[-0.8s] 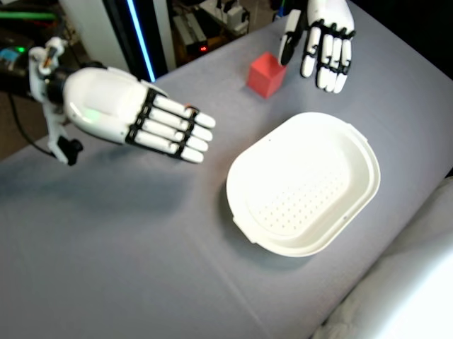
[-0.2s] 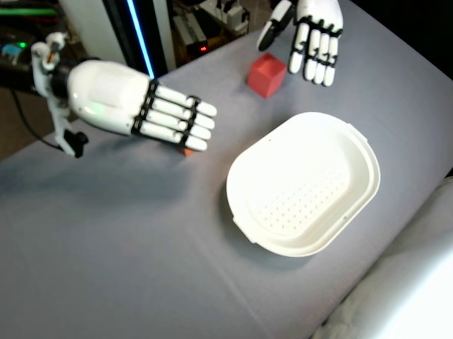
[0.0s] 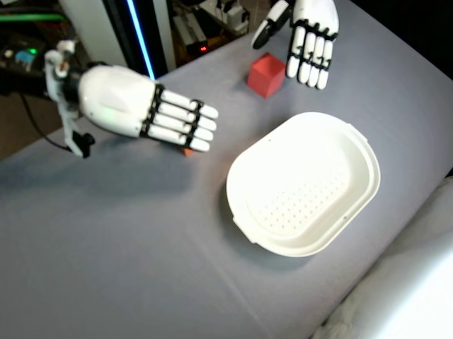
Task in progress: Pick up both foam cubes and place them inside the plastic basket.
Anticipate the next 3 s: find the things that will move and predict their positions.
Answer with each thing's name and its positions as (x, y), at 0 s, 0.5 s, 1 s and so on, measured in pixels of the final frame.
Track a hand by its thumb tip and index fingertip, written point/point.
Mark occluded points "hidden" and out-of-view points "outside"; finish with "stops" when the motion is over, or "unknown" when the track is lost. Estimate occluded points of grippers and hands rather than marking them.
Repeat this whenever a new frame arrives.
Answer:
red foam cube: (266, 74) (268, 77) (290, 90) (312, 104) (331, 121) (331, 140) (328, 145)
orange foam cube: (187, 131) (187, 129) (212, 139) (237, 149) (260, 161) (277, 163) (285, 159)
left robot hand: (175, 106)/(217, 114) (174, 117)/(222, 133) (199, 128)/(245, 148) (225, 138)/(268, 162) (248, 149)/(289, 177) (260, 128)/(307, 169) (231, 98)/(283, 132)
right robot hand: (255, 47)/(291, 76) (253, 63)/(275, 97) (273, 81)/(295, 110) (294, 99)/(314, 122) (312, 119)/(334, 143) (306, 121)/(352, 156) (307, 85)/(367, 104)

